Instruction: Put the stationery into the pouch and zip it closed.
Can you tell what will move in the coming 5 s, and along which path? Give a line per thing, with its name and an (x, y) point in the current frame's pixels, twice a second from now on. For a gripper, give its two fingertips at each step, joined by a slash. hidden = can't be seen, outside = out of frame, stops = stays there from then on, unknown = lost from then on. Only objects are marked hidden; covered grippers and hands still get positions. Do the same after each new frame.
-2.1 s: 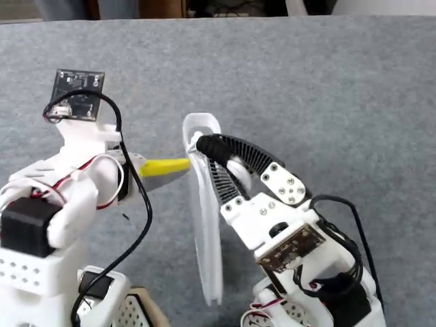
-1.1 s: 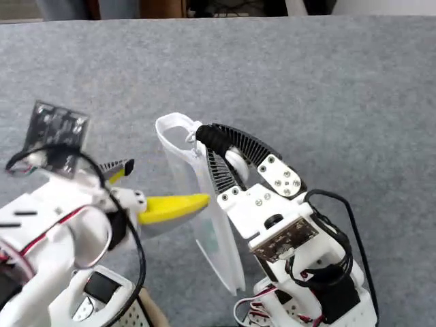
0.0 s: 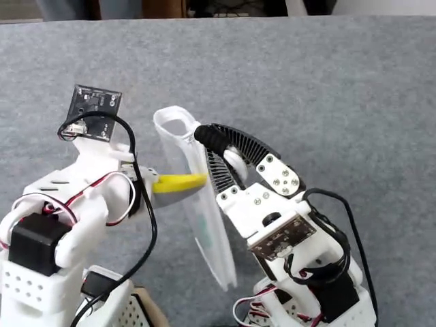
translucent white zipper pouch: (197, 194) (197, 191) (199, 193) (200, 195) (202, 194) (201, 193) (193, 190) (192, 166) (195, 161) (193, 163) (194, 169)
left gripper: (206, 179)/(132, 149) (189, 175)/(113, 150) (175, 173)/(96, 149) (199, 186)/(120, 160) (214, 175)/(139, 159) (224, 163)/(152, 155) (204, 164)/(136, 156) (190, 171)/(124, 158) (196, 167)/(129, 151) (201, 155)/(135, 142) (211, 150)/(147, 135)

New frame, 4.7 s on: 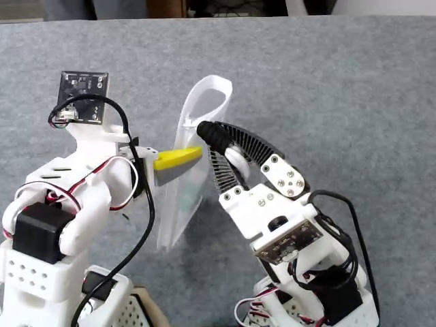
translucent white zipper pouch: (191, 163) (196, 173) (197, 174) (195, 172) (184, 159) (183, 158) (185, 162) (186, 164) (187, 167) (188, 169) (180, 168)
left gripper: (202, 149)/(137, 139) (216, 151)/(154, 133) (218, 155)/(154, 137) (207, 153)/(148, 137) (187, 162)/(145, 150) (188, 161)/(147, 148) (199, 155)/(150, 137) (203, 145)/(152, 129) (205, 147)/(156, 131) (207, 149)/(160, 133) (185, 136)/(166, 133)

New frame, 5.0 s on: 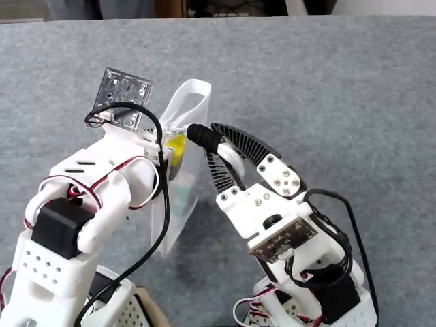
translucent white zipper pouch: (180, 168) (176, 168) (168, 172) (157, 179) (152, 183) (154, 181) (156, 180) (156, 179) (157, 180) (159, 184) (161, 187)
left gripper: (185, 136)/(166, 133) (178, 137)/(166, 135) (169, 141)/(160, 139) (157, 148)/(149, 145) (153, 150)/(145, 147) (159, 146)/(151, 144) (163, 143)/(155, 141) (162, 142)/(155, 140) (163, 144)/(156, 142) (165, 146)/(158, 144) (167, 149)/(159, 147)
right gripper: (205, 131)/(212, 125) (204, 132)/(211, 125) (209, 130)/(216, 123) (218, 125)/(225, 120) (222, 135)/(233, 125) (221, 167)/(238, 145) (220, 195)/(241, 163) (205, 197)/(227, 163) (184, 175)/(204, 145) (182, 167)/(197, 145) (179, 159)/(189, 146)

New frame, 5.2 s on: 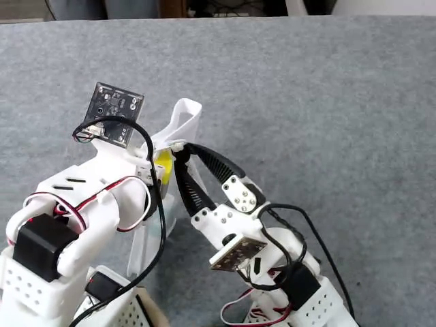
translucent white zipper pouch: (161, 188) (162, 189) (163, 189) (163, 190) (161, 193) (158, 196) (158, 198) (158, 201) (155, 208) (153, 213) (153, 215)
left gripper: (168, 151)/(160, 149) (169, 153)/(161, 150) (170, 155)/(162, 153) (170, 158)/(163, 155) (168, 165)/(160, 162) (165, 176)/(157, 172) (165, 179)/(157, 174) (164, 183)/(156, 177) (161, 191)/(153, 185) (158, 198)/(150, 192) (157, 201)/(149, 194)
right gripper: (178, 155)/(186, 146) (178, 157)/(187, 145) (178, 158)/(189, 145) (179, 158)/(190, 144) (184, 154)/(196, 141) (196, 147)/(207, 133) (215, 137)/(225, 124) (228, 131)/(237, 121) (237, 129)/(244, 123) (244, 132)/(253, 123) (243, 152)/(261, 122)

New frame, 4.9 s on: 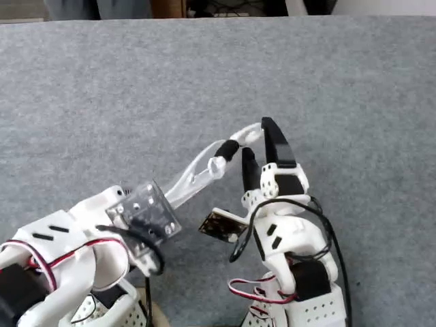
translucent white zipper pouch: (154, 217) (151, 210) (151, 215) (153, 218) (155, 217) (161, 215) (162, 214) (161, 211) (161, 203) stops
left gripper: (155, 202)/(148, 195) (161, 196)/(154, 190) (158, 209)/(151, 202) (159, 211)/(153, 204) (159, 212)/(152, 205) (164, 211)/(157, 204) (168, 210)/(161, 204) (165, 210)/(158, 203) (159, 206)/(151, 199) stops
right gripper: (247, 149)/(266, 119) (228, 166)/(243, 131) (228, 169)/(240, 134) (216, 181)/(219, 170) (220, 181)/(222, 171) (228, 185)/(233, 166) (235, 184)/(245, 153) (241, 166)/(256, 137) (251, 149)/(269, 121) (254, 140)/(267, 122) (256, 131)/(264, 122)

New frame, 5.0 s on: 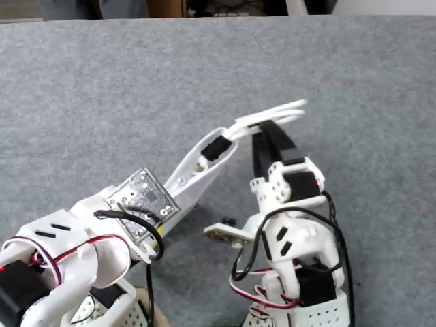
translucent white zipper pouch: (161, 203) (161, 203) (161, 203) (159, 203) (156, 204) (150, 204) (135, 204) (140, 200) (164, 174) (193, 162) (215, 167)
left gripper: (159, 206)/(151, 199) (159, 207)/(151, 200) (159, 208)/(151, 201) (156, 205)/(148, 199) (152, 203)/(144, 196) (146, 199)/(137, 193) (134, 196)/(123, 189) (142, 187)/(131, 180) (181, 135)/(172, 131) (206, 113)/(187, 107) (208, 126)/(173, 115)
right gripper: (256, 131)/(264, 122) (282, 124)/(290, 115) (308, 117)/(316, 109) (319, 123)/(327, 116) (327, 132)/(334, 126) (338, 140)/(344, 136) (356, 144)/(361, 142) (353, 144)/(358, 141) (339, 139)/(345, 138) (325, 140)/(337, 138) (317, 145)/(337, 142)

